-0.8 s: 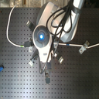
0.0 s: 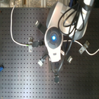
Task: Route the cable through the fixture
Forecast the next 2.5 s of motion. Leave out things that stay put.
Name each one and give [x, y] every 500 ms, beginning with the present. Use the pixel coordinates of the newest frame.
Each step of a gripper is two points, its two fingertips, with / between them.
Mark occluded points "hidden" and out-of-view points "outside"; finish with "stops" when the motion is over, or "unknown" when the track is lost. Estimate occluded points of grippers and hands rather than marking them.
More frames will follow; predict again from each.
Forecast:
white cable: [45, 44] [45, 42] [44, 41] [44, 40] [44, 40] [43, 39]
robot gripper: [53, 42]/[54, 44] [54, 40]/[54, 42] [52, 39]/[52, 41] [52, 38]/[52, 40] stops

